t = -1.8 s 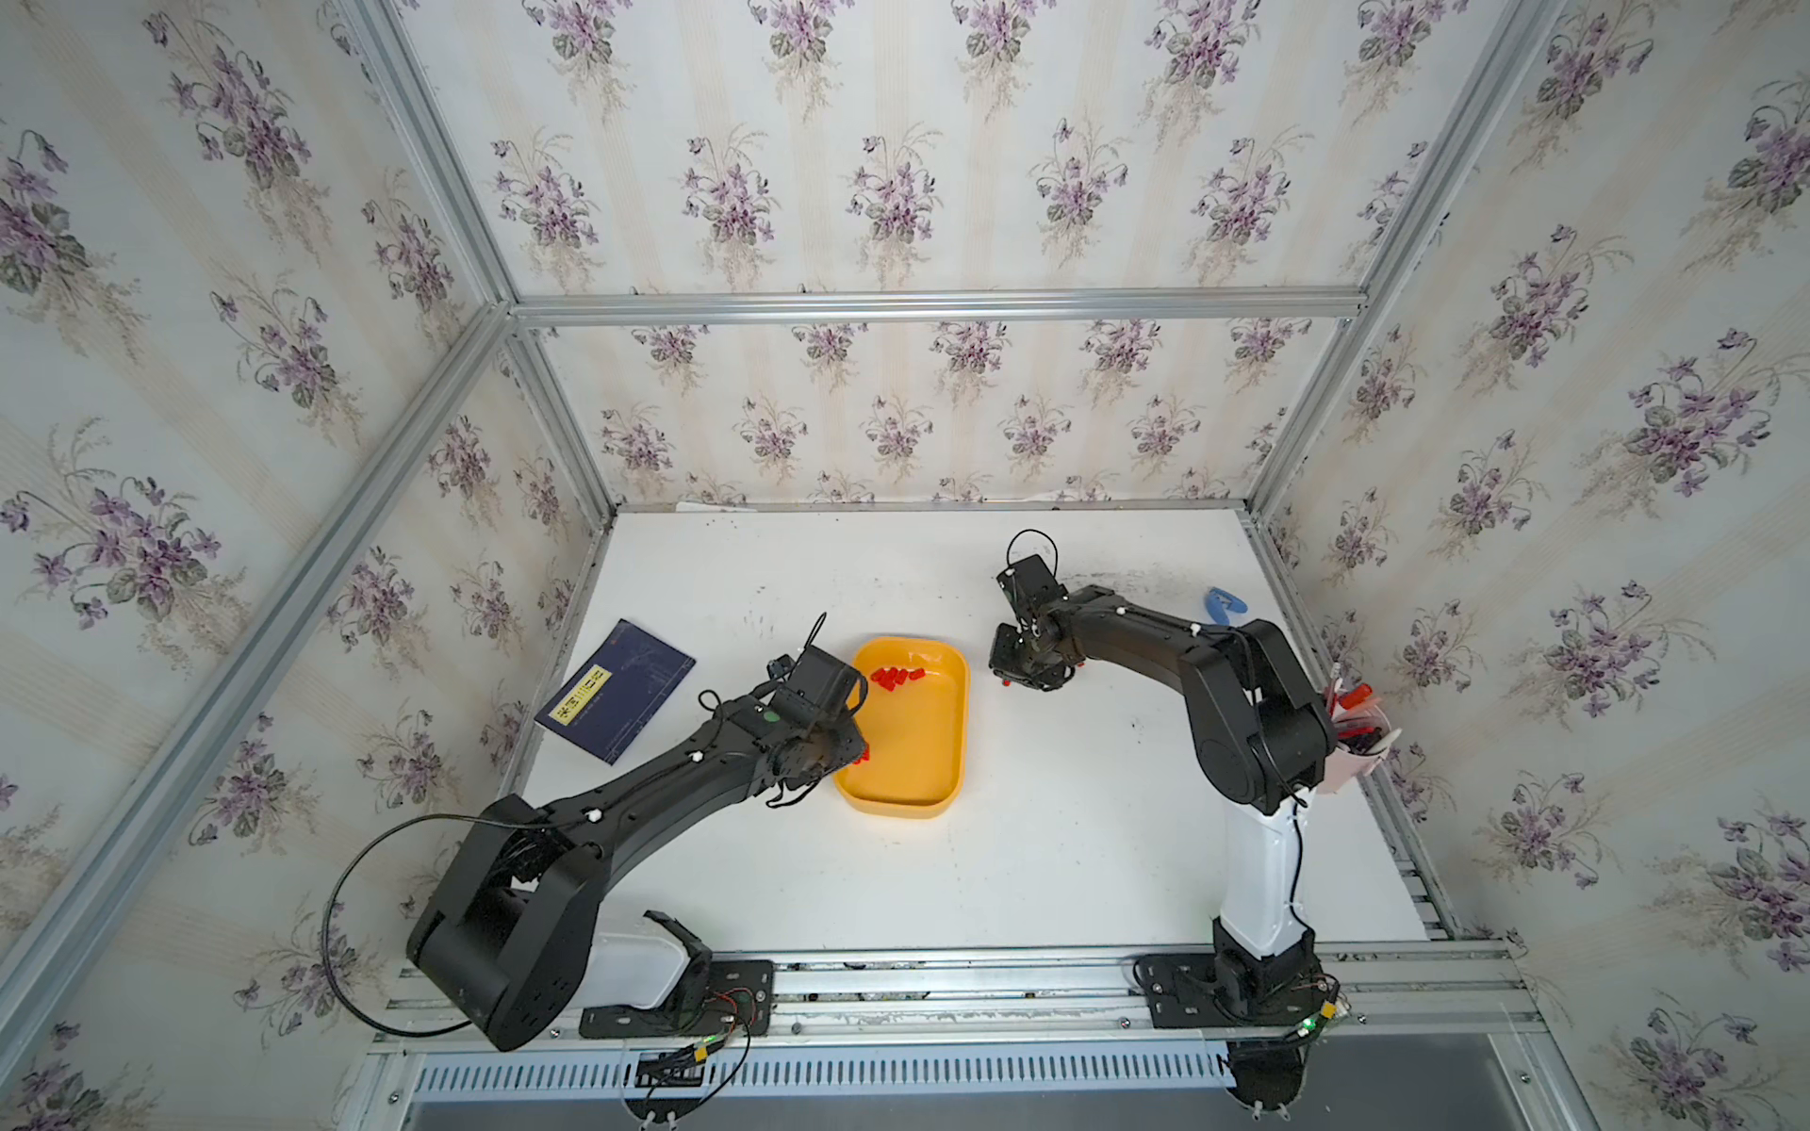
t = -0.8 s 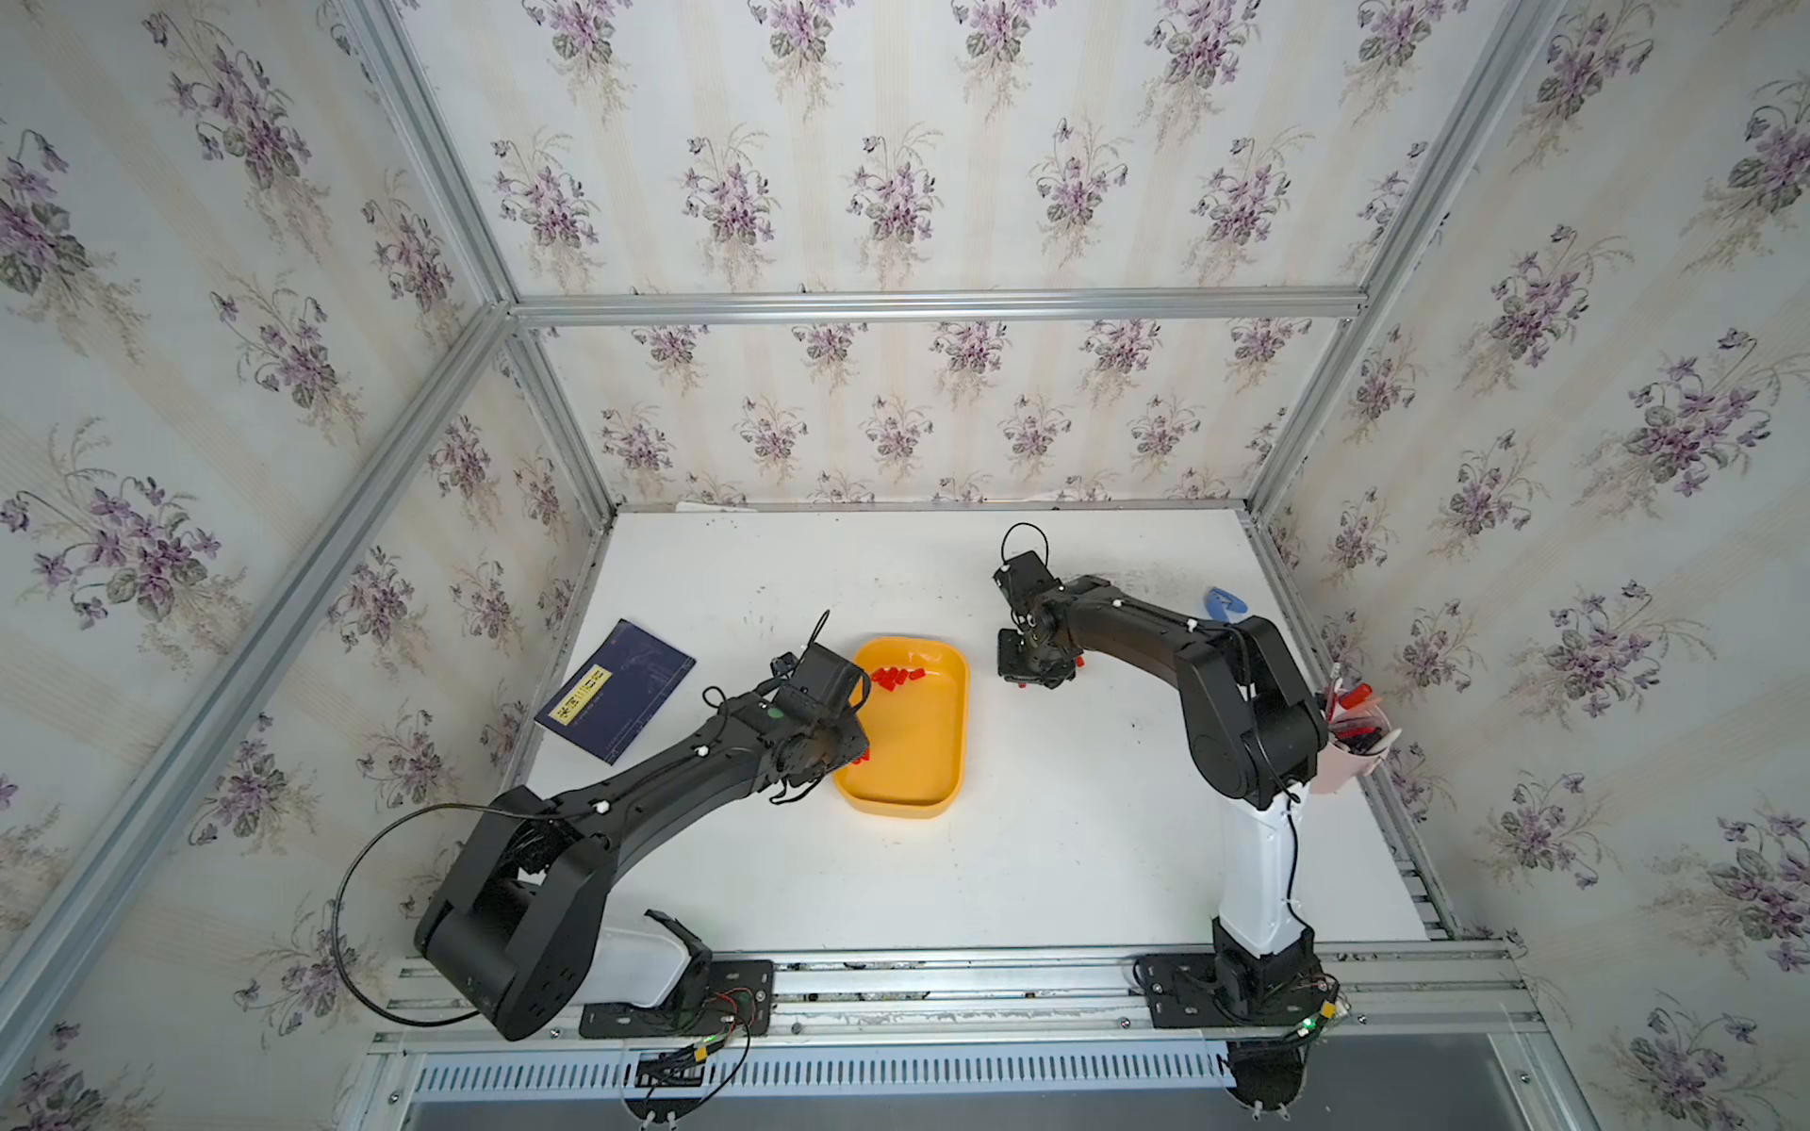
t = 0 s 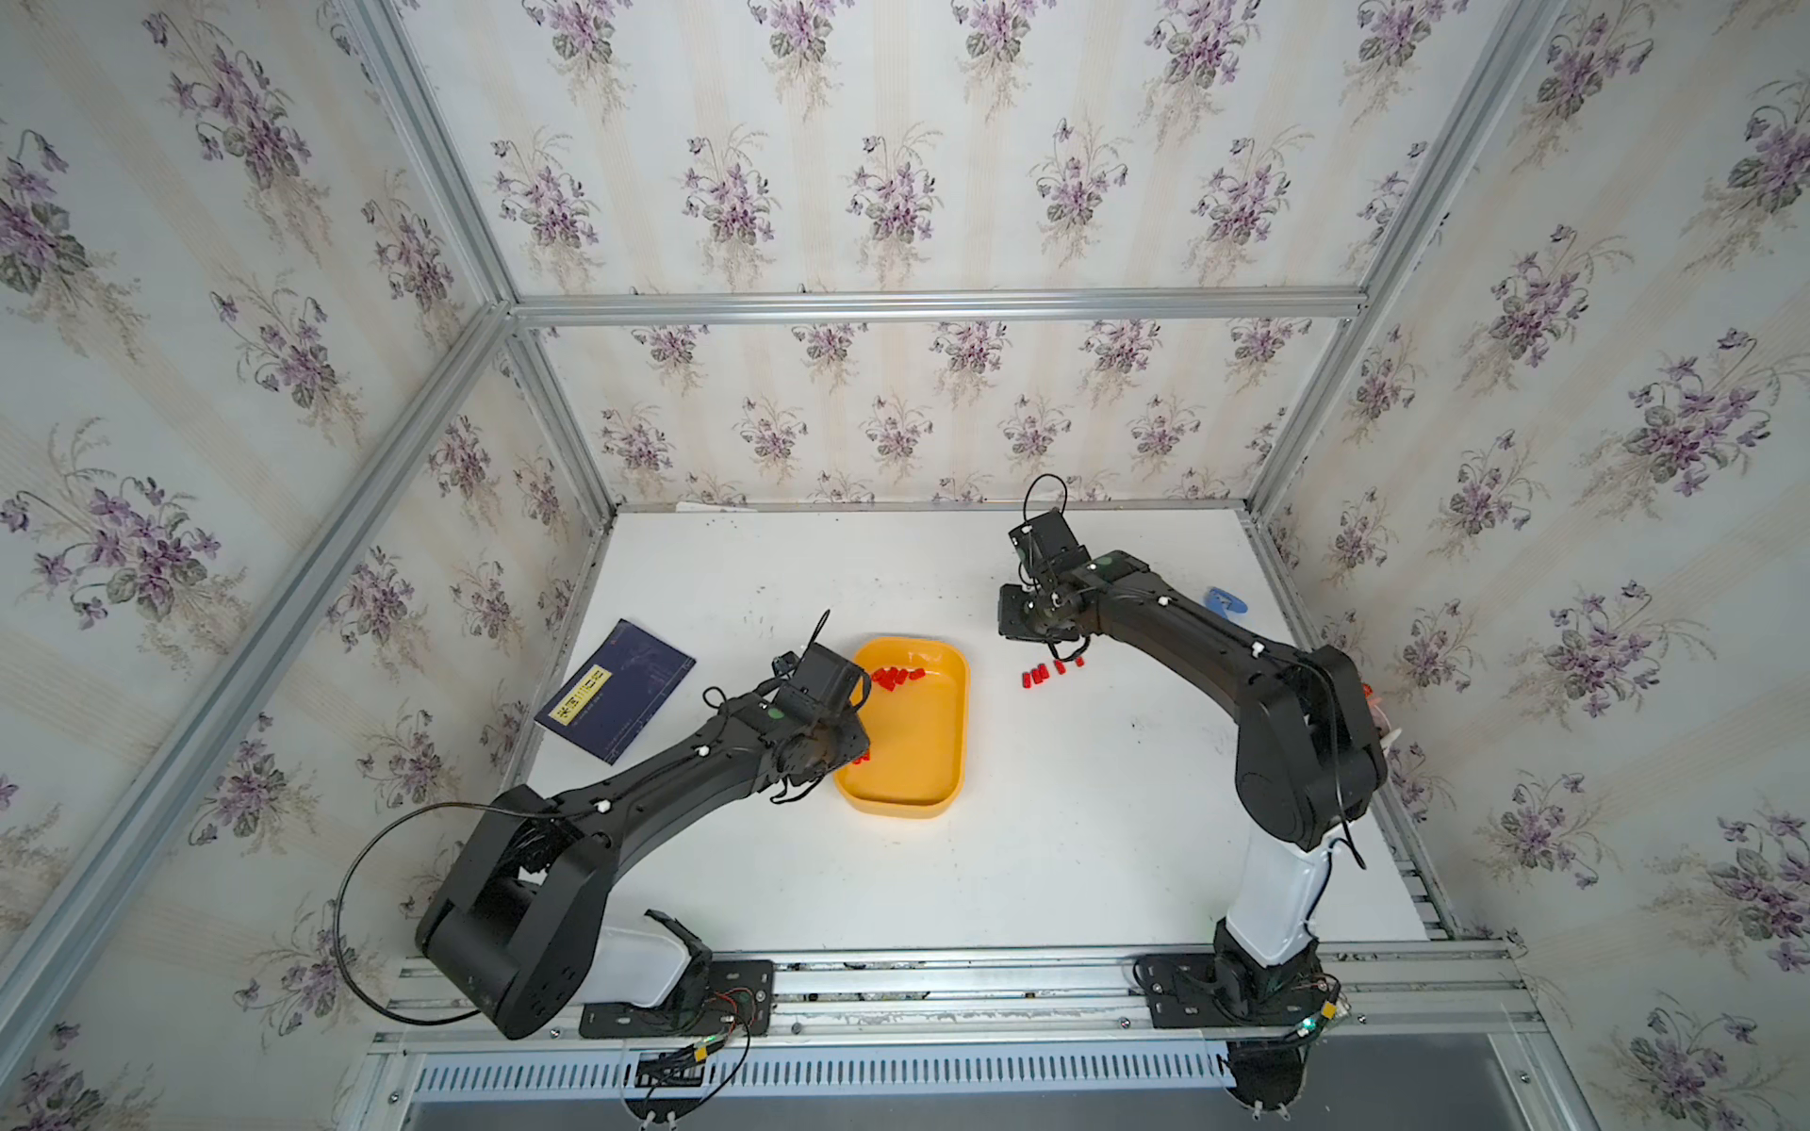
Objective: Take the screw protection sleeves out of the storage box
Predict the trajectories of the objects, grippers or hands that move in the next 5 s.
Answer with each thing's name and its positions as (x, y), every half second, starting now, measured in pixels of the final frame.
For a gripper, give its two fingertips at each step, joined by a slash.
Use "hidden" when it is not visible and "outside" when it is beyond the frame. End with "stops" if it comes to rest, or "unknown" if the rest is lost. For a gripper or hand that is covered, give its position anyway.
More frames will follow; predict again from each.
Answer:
robot's right gripper: (1004, 625)/(1020, 626) (948, 669)/(965, 670) (919, 673)/(936, 674) (892, 668)/(908, 664) (897, 678)/(910, 675) (900, 677)/(914, 678) (897, 676)/(911, 677) (891, 677)/(905, 679) (902, 675)/(909, 676) (918, 647)/(925, 647) (1004, 668)/(1012, 668)

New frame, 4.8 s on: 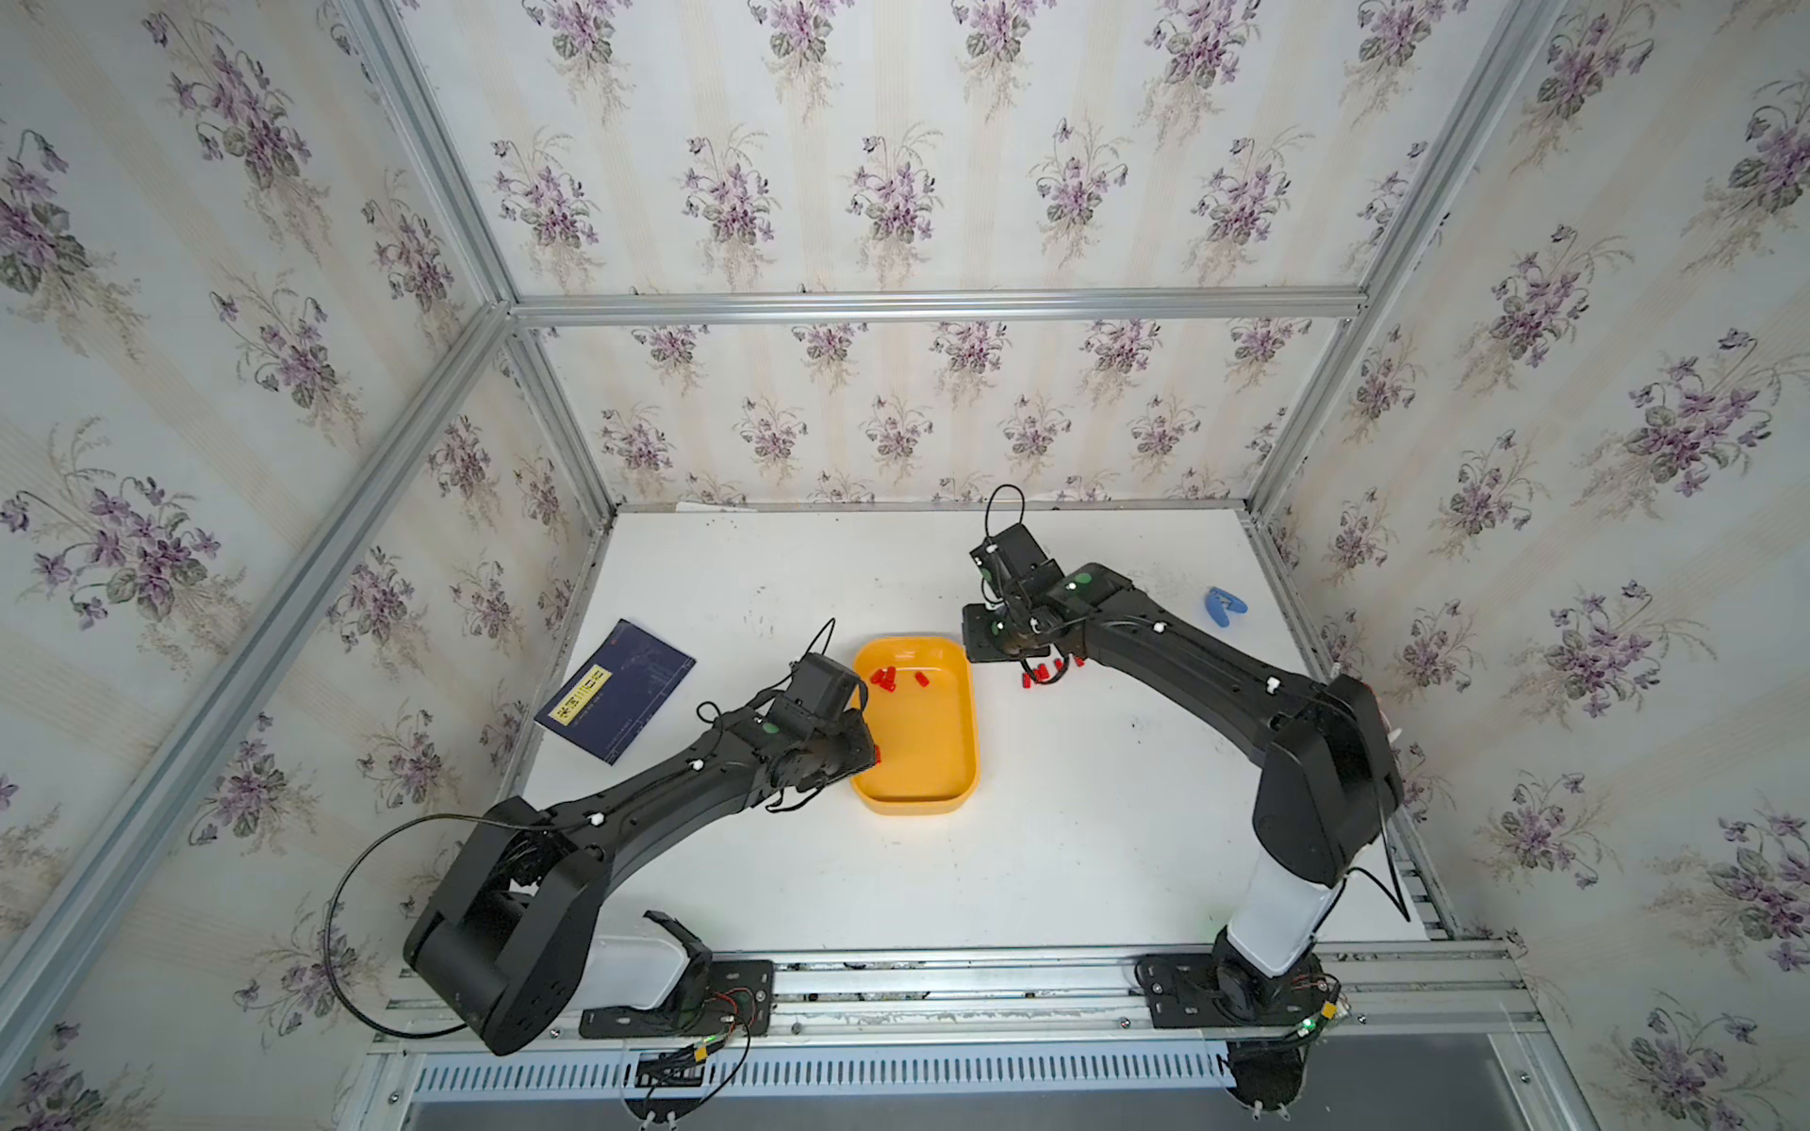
robot's left gripper: (851, 759)/(873, 748) (848, 758)/(872, 748) (847, 758)/(871, 748) (848, 759)/(871, 748) (847, 756)/(872, 745) (834, 735)/(878, 717) (857, 675)/(903, 663) (916, 680)/(950, 673) (915, 687)/(941, 681) stops
robot's right gripper: (973, 643)/(980, 643) (1006, 690)/(1013, 689) (1008, 682)/(1015, 681) (1010, 688)/(1018, 686) (1008, 689)/(1021, 687) (1003, 668)/(1026, 665) (1017, 631)/(1041, 630) stops

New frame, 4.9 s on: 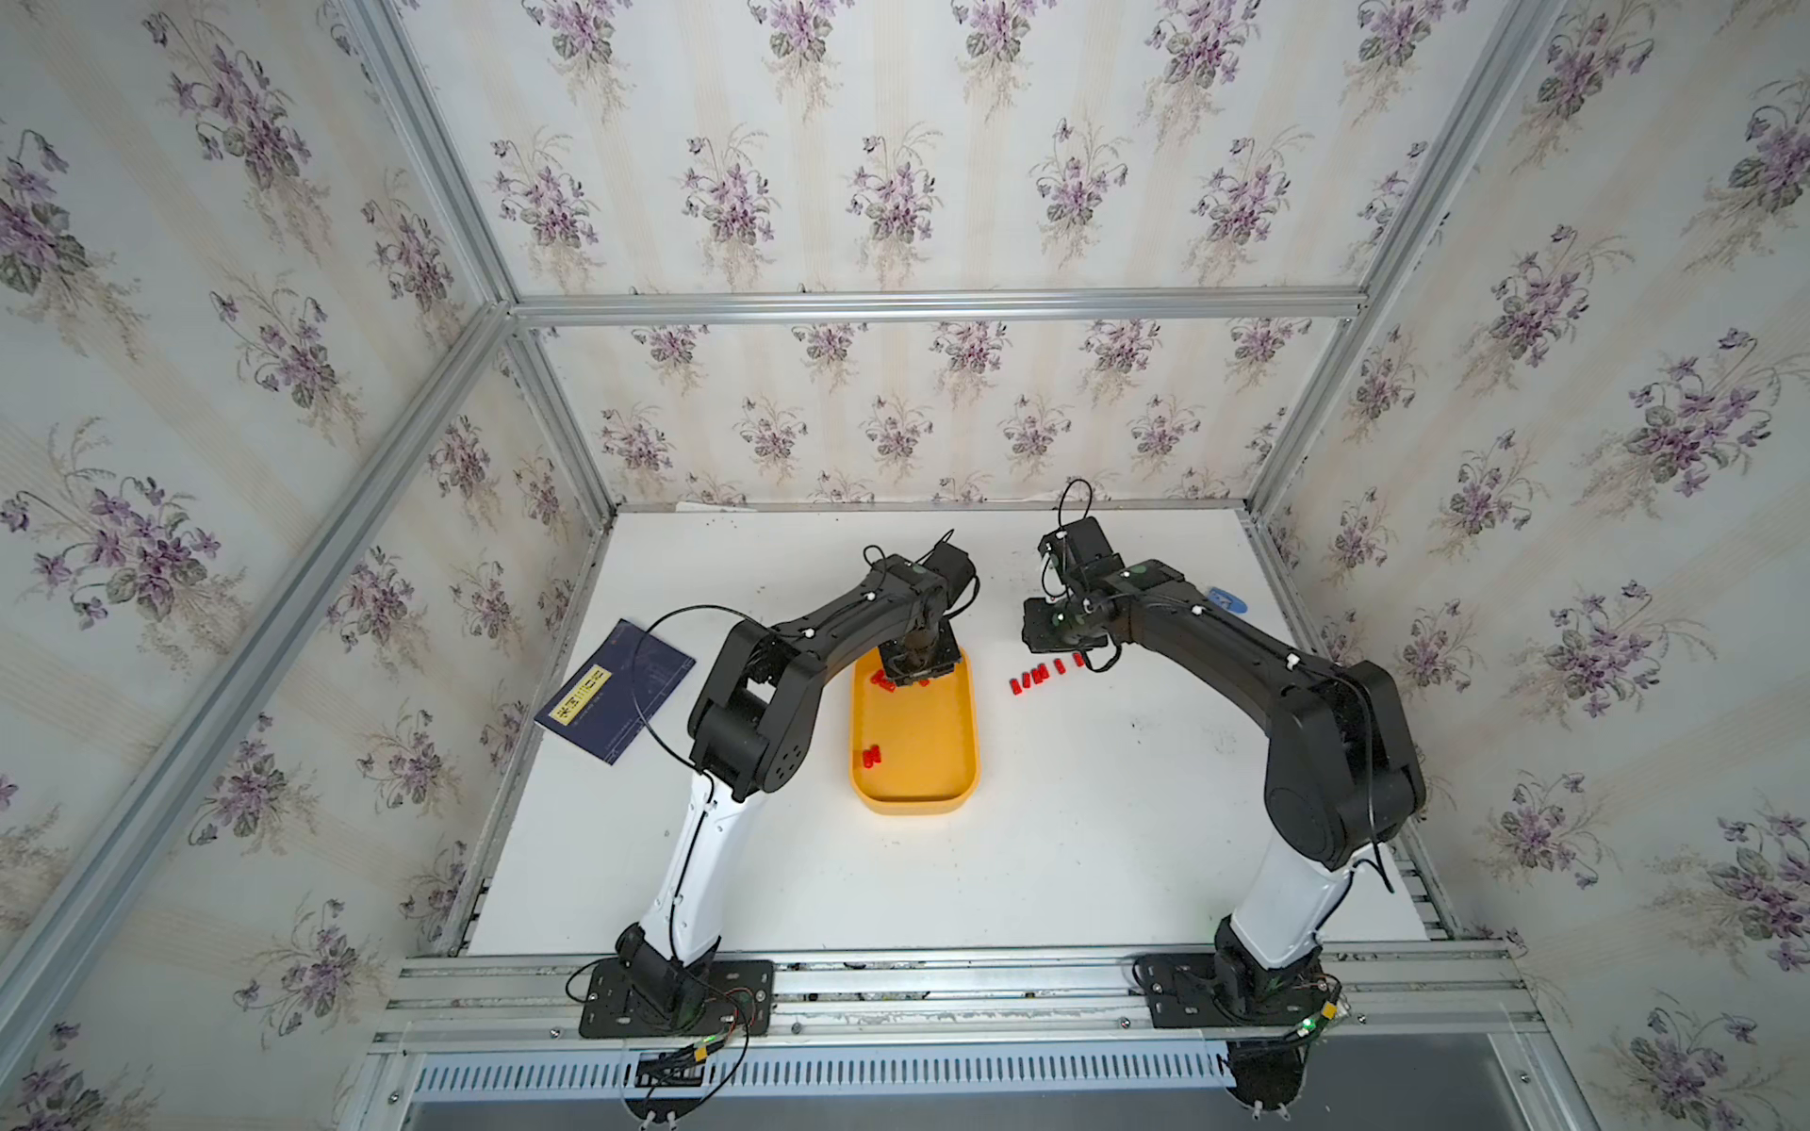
red screw sleeve: (919, 679) (919, 679) (917, 674) hidden (1004, 690) stops
robot's left gripper: (913, 681)/(935, 674) (915, 677)/(928, 674) (918, 674)/(924, 672) (970, 644)/(980, 642) (1003, 674)/(1014, 673) (996, 693)/(1006, 692) (993, 693)/(1005, 692) (995, 674)/(1015, 671) (927, 678)/(964, 678) (880, 732)/(910, 733) (869, 752)/(891, 753)
robot's right gripper: (1025, 636)/(1047, 635) (1027, 638)/(1048, 636) (1027, 639)/(1048, 638) (1070, 612)/(1092, 615) stops

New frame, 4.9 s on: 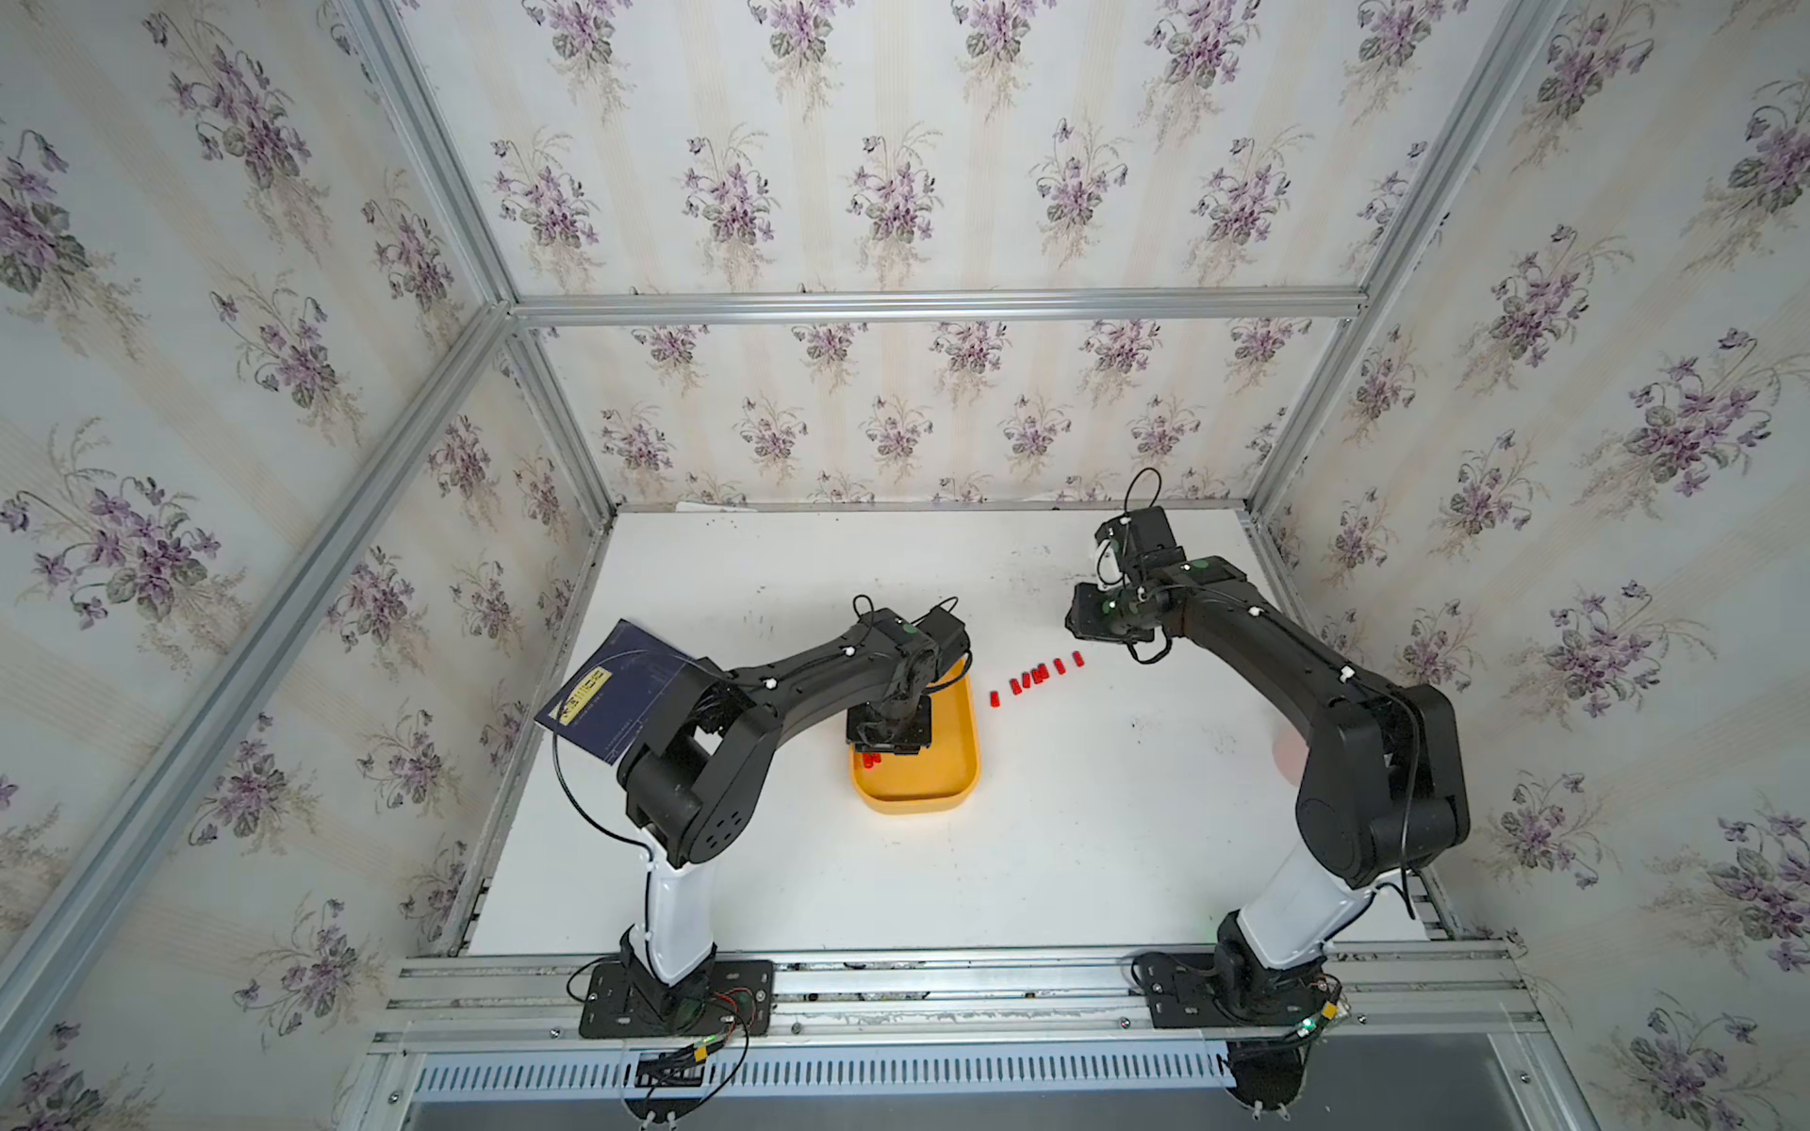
red screw sleeve: (877, 752) (878, 754) (879, 755) hidden hidden hidden hidden (806, 724) stops
robot's left gripper: (872, 750)/(895, 751) (871, 753)/(888, 753) (879, 753)/(886, 753) (892, 729)/(897, 729) (891, 710)/(898, 710) (814, 680)/(823, 679) (807, 700)/(814, 700) (810, 719)/(819, 719) (805, 720)/(819, 720) (837, 669)/(861, 668) (897, 659)/(917, 650)

